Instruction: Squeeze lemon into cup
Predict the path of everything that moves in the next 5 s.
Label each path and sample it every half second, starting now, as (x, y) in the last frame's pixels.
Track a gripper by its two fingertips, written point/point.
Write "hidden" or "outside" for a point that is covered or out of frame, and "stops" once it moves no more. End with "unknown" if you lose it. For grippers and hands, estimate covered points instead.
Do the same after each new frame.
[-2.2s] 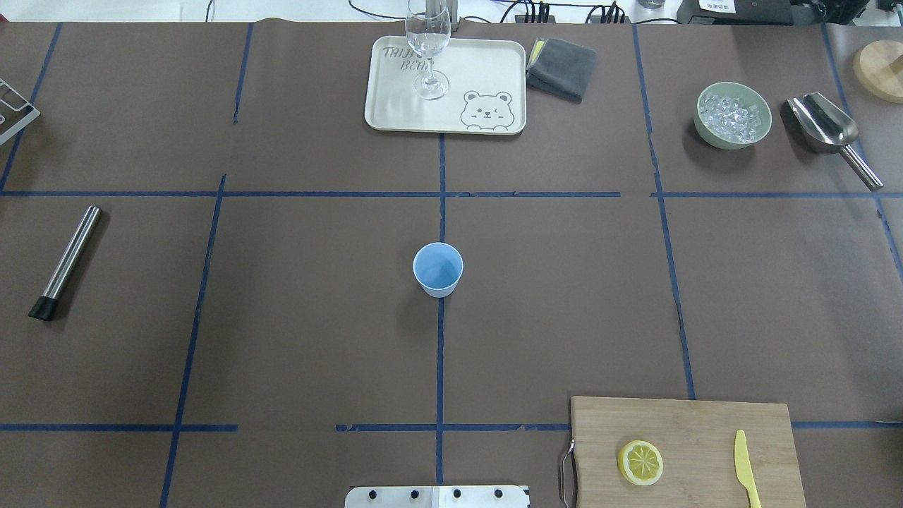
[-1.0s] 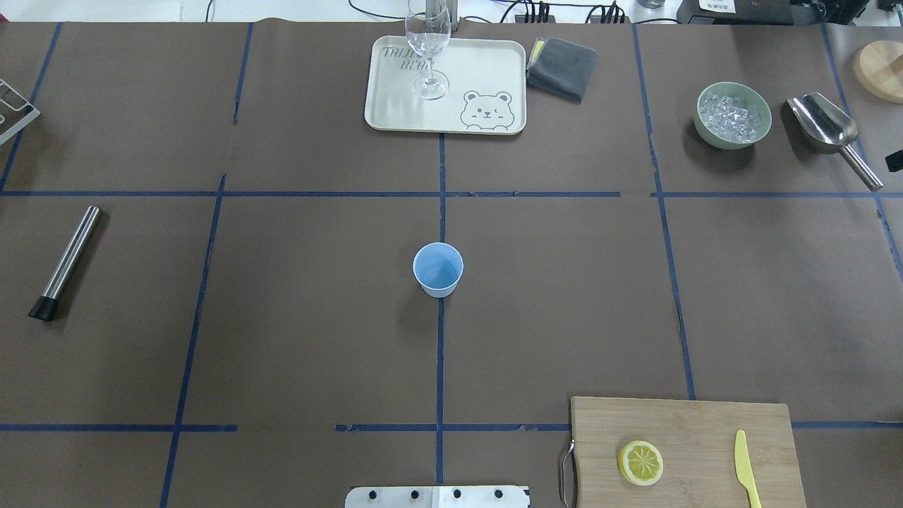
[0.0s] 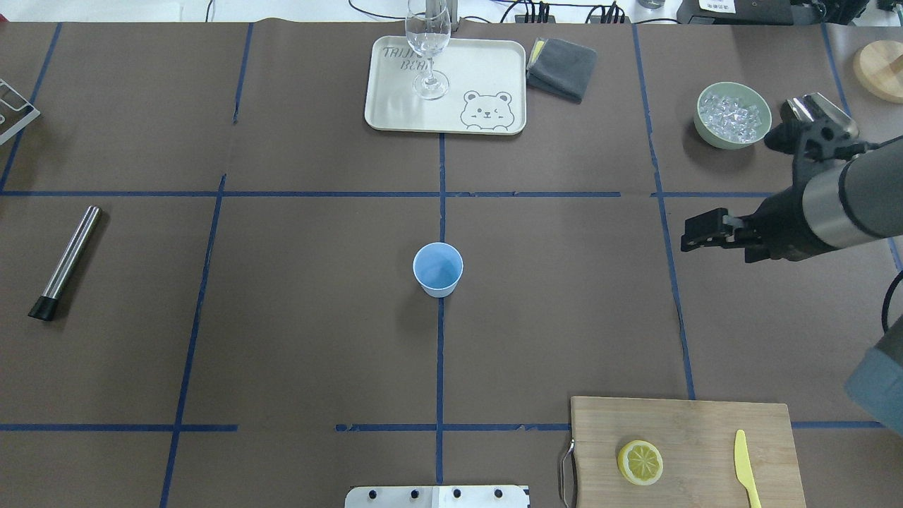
robot's left gripper: outside outside outside/(18, 136) stops
robot's right gripper: (655, 277)/(715, 286) (598, 367)/(657, 373) (595, 409)/(654, 413) (607, 427)/(666, 429) (605, 437)/(664, 438) (605, 442)/(663, 443) (606, 443)/(661, 444) (612, 443)/(651, 444) (612, 443)/(650, 443) (610, 444)/(659, 444) (608, 458)/(663, 458)

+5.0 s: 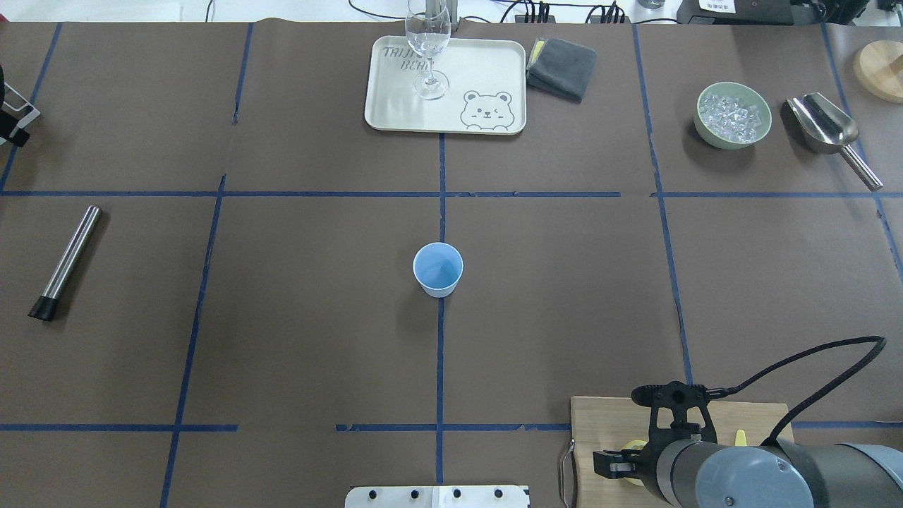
lemon slice: (641, 461) (641, 461) (641, 461) (641, 461) (642, 460) (644, 451) (646, 441) (646, 422) (638, 402) (600, 377) (552, 346)
lemon slice: (639, 463) (639, 463) (639, 463) (639, 463) (642, 462) (643, 453) (643, 442) (642, 424) (632, 407) (593, 383) (546, 352)
robot's right gripper: (608, 457)/(663, 456) (609, 465)/(664, 464) (610, 465)/(665, 464) (613, 464)/(667, 463) (620, 462)/(661, 461) (622, 455)/(660, 455) (632, 438)/(653, 439) (637, 418)/(654, 420) (632, 405)/(648, 407) (601, 388)/(616, 391) (545, 346)/(561, 350)

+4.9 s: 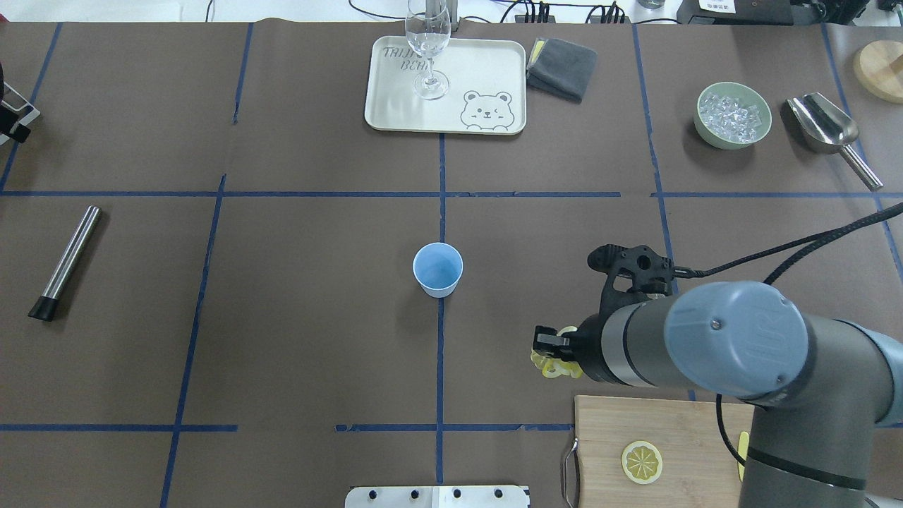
lemon slice: (559, 351) (495, 297) (450, 258) (445, 253) (440, 250) (439, 262) (437, 273) stops
lemon slice: (552, 358) (501, 309) hidden hidden hidden hidden hidden hidden hidden (559, 384) (559, 384)
robot's left gripper: outside/(22, 135) outside/(23, 135) outside/(22, 136) outside/(23, 135) outside/(23, 135) outside/(22, 135) outside/(22, 135) outside/(22, 136) outside/(22, 144) (1, 166)/(51, 186) (24, 201)/(71, 220)
robot's right gripper: (551, 352)/(567, 355) (492, 292)/(508, 296) (448, 250)/(463, 254) (438, 239)/(458, 245) (433, 238)/(457, 246) (427, 242)/(455, 251) (419, 246)/(462, 259) (418, 244)/(464, 258) (446, 223)/(503, 238) (561, 187)/(623, 191) (672, 163)/(734, 162)

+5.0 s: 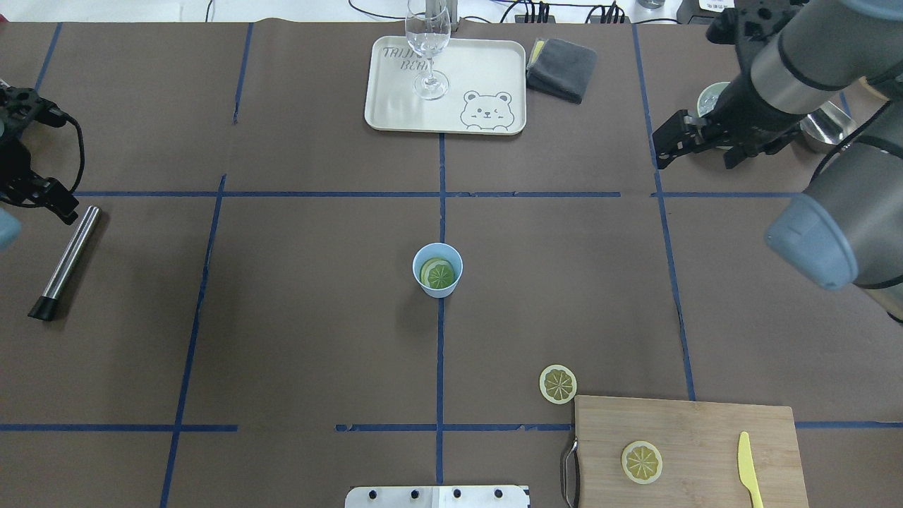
steel muddler with black tip: (66, 264) (66, 264) (66, 264) (66, 264) (65, 241) (67, 188) (68, 134) (155, 113) (230, 83) (289, 115) (349, 147)
robot's left gripper: (22, 199)/(69, 219) (31, 206)/(76, 225) (47, 216)/(91, 235) (60, 226)/(96, 240) (74, 233)/(87, 238) (71, 190)/(85, 196) (64, 100)/(82, 108) (155, 81)/(173, 89) (220, 45)/(238, 52) (271, 30)/(289, 36) (339, 98)/(358, 102)
robot's right gripper: (662, 165)/(724, 164) (724, 160)/(786, 158) (735, 160)/(797, 158) (738, 158)/(800, 156) (738, 158)/(800, 156) (741, 157)/(803, 156) (744, 162)/(807, 161) (759, 167)/(822, 168) (799, 177)/(864, 179) (884, 197)/outside outside

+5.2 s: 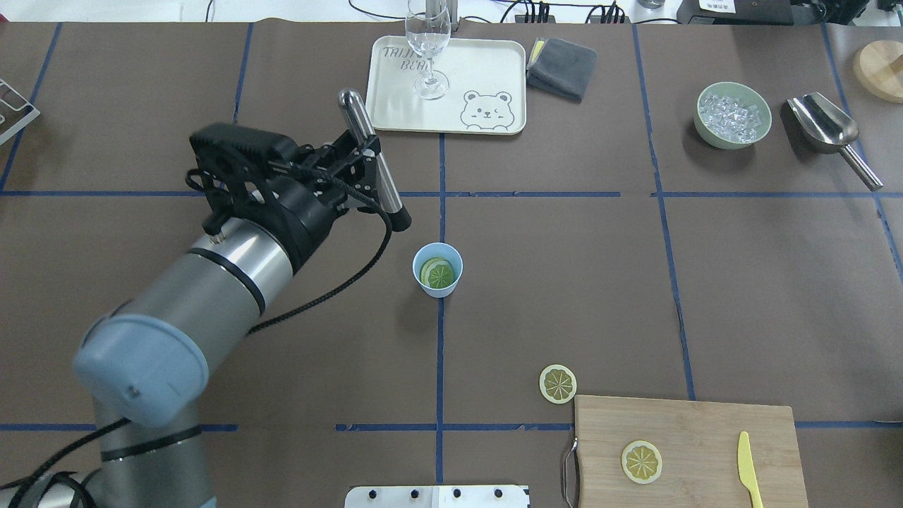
steel muddler with black tip: (375, 161) (396, 189) (416, 217) (426, 234) (426, 236) (427, 222) (427, 201) (396, 186) (320, 213) (228, 272) (156, 309)
robot's left gripper: (357, 138)/(377, 142) (397, 197)/(417, 202) (412, 209)/(431, 214) (413, 221)/(430, 225) (412, 225)/(429, 229) (417, 214)/(436, 219) (415, 174)/(435, 180) (385, 161)/(402, 170) (281, 193)/(294, 200) (180, 237)/(195, 238) (154, 274)/(171, 275)

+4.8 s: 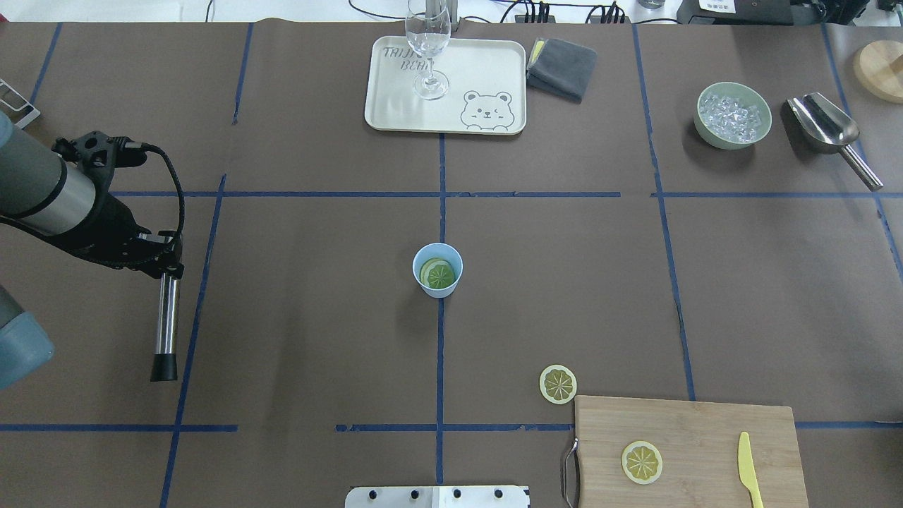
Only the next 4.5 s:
steel muddler with black tip: (168, 313) (141, 302) (132, 285) (127, 280) stops
robot's left gripper: (162, 271)/(179, 271) (139, 266)/(156, 268) (133, 250)/(150, 254) (123, 245)/(140, 248) (119, 242)/(135, 244) (108, 242)/(139, 246) (86, 221)/(145, 228) (1, 123)/(66, 134) outside outside

